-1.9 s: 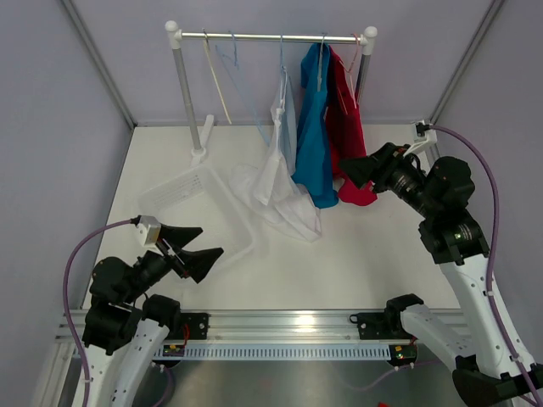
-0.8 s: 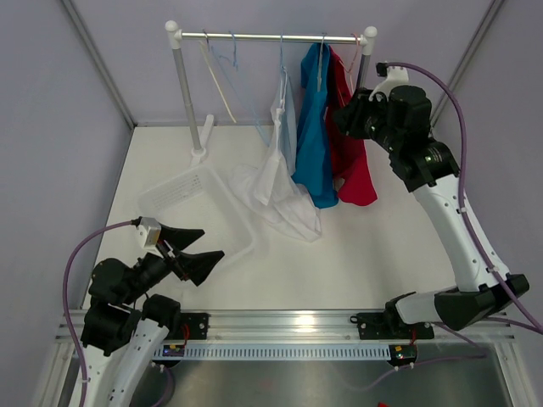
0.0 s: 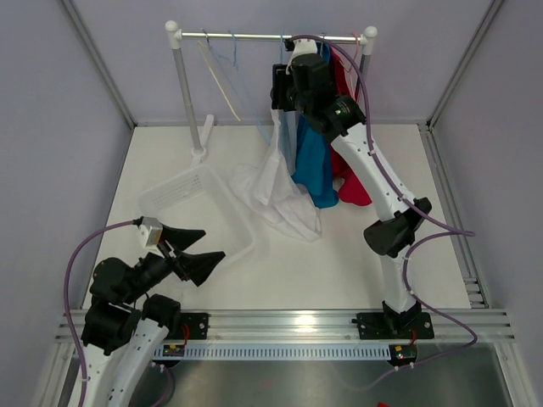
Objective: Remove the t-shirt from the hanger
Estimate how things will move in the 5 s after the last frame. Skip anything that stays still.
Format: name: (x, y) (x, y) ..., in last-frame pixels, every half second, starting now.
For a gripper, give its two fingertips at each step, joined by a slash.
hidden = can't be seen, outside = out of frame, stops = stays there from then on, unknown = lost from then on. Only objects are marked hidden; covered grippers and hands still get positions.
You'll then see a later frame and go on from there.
white t-shirt: (277, 180) (277, 180) (279, 172) (275, 161) (281, 164) (286, 180) (287, 186) (284, 181) (285, 174) (301, 181) (285, 183)
light blue hanger: (282, 92) (282, 92) (282, 92) (286, 82) (305, 108) (314, 137) (320, 149) (313, 139) (332, 144) (374, 188) (361, 195)
robot's left gripper: (205, 232)/(224, 251) (206, 232)/(224, 252) (206, 232)/(224, 253) (209, 231)/(227, 250) (220, 227)/(233, 242) (285, 244)/(301, 269) (315, 225)/(337, 246) (327, 253)/(327, 253) (307, 257)/(307, 257) (291, 229)/(297, 232) (297, 178)/(317, 185)
robot's right gripper: (272, 94)/(286, 92) (274, 90)/(286, 89) (280, 91)/(280, 91) (285, 84)/(285, 84) (301, 110)/(301, 110) (313, 152)/(313, 152) (321, 154)/(321, 154) (316, 145)/(316, 145) (337, 134)/(337, 134) (376, 186)/(376, 186) (365, 204)/(365, 204)

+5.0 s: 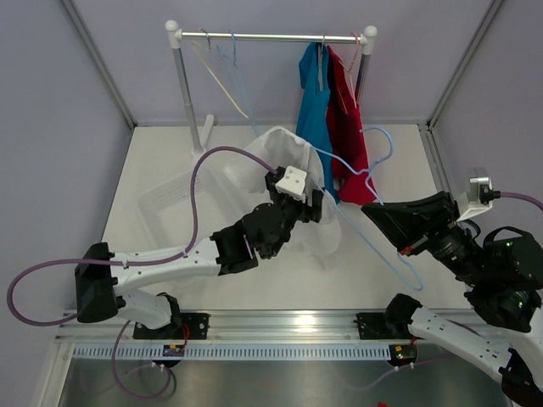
white t-shirt: (287, 184) (259, 171) (201, 149) (180, 172) (194, 218) (195, 223) stops
light blue hanger: (360, 195) (382, 198) (394, 198) (373, 192) (340, 176) (309, 134) (283, 98) (270, 88) (264, 87) (268, 88) (270, 89)
robot's left gripper: (296, 178)/(324, 189) (284, 168)/(285, 169) (174, 79)/(174, 79) (178, 128)/(178, 128) (158, 181)/(189, 174) (161, 184)/(194, 180) (169, 212)/(198, 215) (173, 215)/(202, 218) (170, 214)/(199, 216) stops
robot's right gripper: (363, 203)/(363, 203) (404, 212)/(404, 212) (412, 195)/(412, 195) (390, 192)/(390, 192) (341, 168)/(341, 168) (302, 130)/(302, 130) (281, 90)/(281, 90) (268, 88)/(268, 88) (264, 104)/(287, 101) (329, 64)/(337, 64) (318, 79)/(330, 79)

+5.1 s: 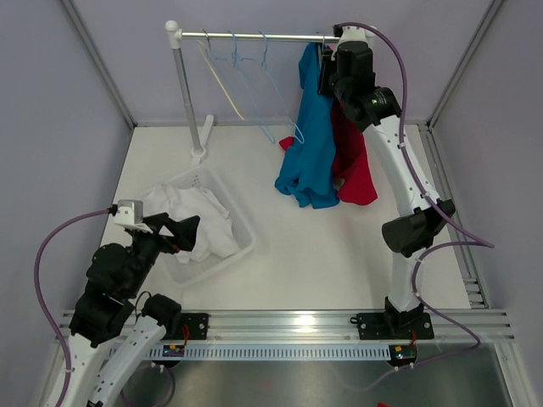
teal t-shirt: (310, 142) (311, 132) (314, 127) (322, 155) (329, 197) (330, 220) (323, 217) (296, 190) (270, 188) (268, 185) (242, 181)
grey hanger: (320, 83) (321, 71) (323, 67) (333, 112) (335, 157) (334, 176) (325, 178) (309, 171) (284, 159) (279, 153) (264, 150)
robot's left gripper: (168, 213)/(198, 215) (169, 212)/(199, 215) (174, 211)/(203, 213) (216, 191)/(235, 194) (301, 189)/(318, 198) (334, 189)/(350, 195) (335, 184)/(350, 189) (327, 185)/(328, 186) (309, 172)/(311, 173) (308, 167)/(309, 168) (290, 147)/(291, 149)
robot's right gripper: (320, 79)/(330, 79) (321, 79)/(321, 79) (325, 80)/(325, 80) (335, 124)/(335, 124) (341, 190)/(341, 190) (342, 202)/(342, 202) (333, 205)/(333, 205) (317, 223)/(334, 210) (310, 256)/(322, 240) (315, 254)/(315, 254) (311, 257)/(311, 257)

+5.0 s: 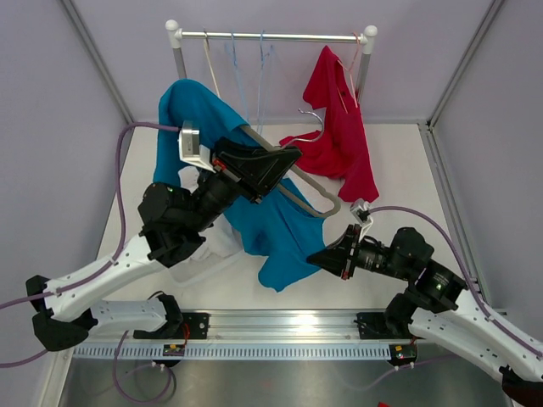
teal t-shirt: (239, 181) (238, 168) (221, 182) (247, 179) (258, 180) (272, 157) (275, 168) (246, 151) (156, 155) (192, 198) (196, 225)
grey hanger: (263, 149) (268, 147) (252, 157) (275, 159) (296, 163) (323, 153) (329, 161) (348, 185) (359, 198) (350, 195) (336, 178)
robot's left gripper: (295, 145)/(295, 147) (298, 145)/(298, 147) (292, 160)/(292, 162) (307, 164)/(307, 166) (314, 162)/(322, 178) (257, 167)/(272, 189) (288, 164)/(315, 182) (232, 127)/(233, 127) (150, 110)/(150, 110) (179, 167)/(180, 167) (173, 203)/(180, 201)
robot's right gripper: (307, 258)/(307, 258) (300, 238)/(306, 231) (363, 243)/(371, 211) (309, 216)/(318, 201) (331, 207)/(331, 207) (354, 199)/(354, 199) (365, 211)/(365, 211) (397, 241)/(397, 241) (385, 237)/(385, 237) (374, 234)/(374, 234) (358, 210)/(358, 210)

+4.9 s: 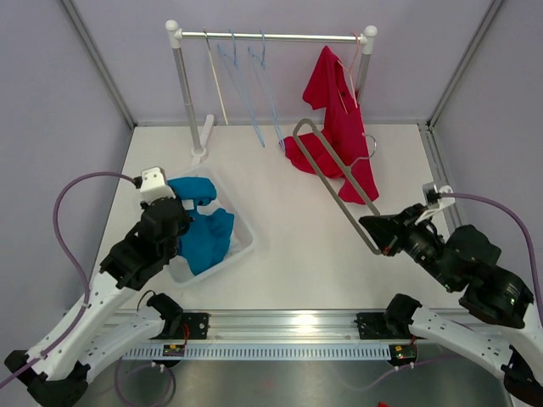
grey hanger: (339, 181) (318, 151) (304, 107) (288, 81) (289, 80) (291, 80) stops
red t-shirt: (336, 134) (336, 134) (336, 134) (336, 134) (336, 134) (336, 134) (335, 133) (332, 131) (333, 131) (330, 128) (335, 161)
pink hanger: (346, 81) (346, 81) (346, 81) (346, 81) (346, 81) (346, 81) (346, 81) (345, 81) (344, 80) (344, 76) (360, 119)
robot's left gripper: (176, 200)/(180, 199) (166, 221)/(195, 208) (178, 214)/(203, 221) (187, 229)/(211, 240) (189, 229)/(214, 239) stops
robot's right gripper: (361, 217)/(361, 217) (328, 177)/(328, 177) (320, 124)/(320, 124) (296, 102)/(296, 102) (297, 99)/(298, 99) (310, 105)/(328, 101) (356, 94)/(365, 94) (351, 96)/(359, 96) (349, 98)/(349, 98) (346, 95)/(346, 95) (350, 129)/(350, 129)

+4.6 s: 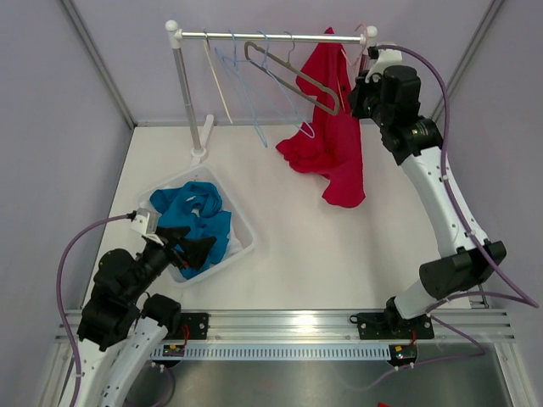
red t-shirt: (329, 125) (337, 175) (349, 207) (334, 205) (295, 195) (288, 192) (283, 184) (279, 180) (283, 183) (260, 169) (207, 172)
pink hanger: (347, 72) (366, 138) (380, 174) (355, 167) (305, 153) (297, 151) (312, 156) (330, 168) (352, 188) (381, 207) (380, 218)
robot's left gripper: (190, 227)/(215, 236) (197, 227)/(220, 237) (216, 212)/(232, 223) (302, 249)/(316, 278) (332, 249)/(356, 277) (346, 254)/(346, 254) (340, 292)/(340, 292) (296, 256)/(318, 275) (270, 179)/(311, 191) (261, 161)/(262, 161) (134, 107)/(135, 107)
robot's right gripper: (350, 97)/(350, 97) (355, 156)/(355, 156) (383, 207)/(383, 207) (340, 167)/(340, 167) (303, 172)/(303, 172) (300, 171)/(300, 171) (314, 153)/(314, 153) (352, 185)/(352, 185) (360, 203)/(360, 203) (414, 234)/(414, 234) (374, 233)/(374, 233)

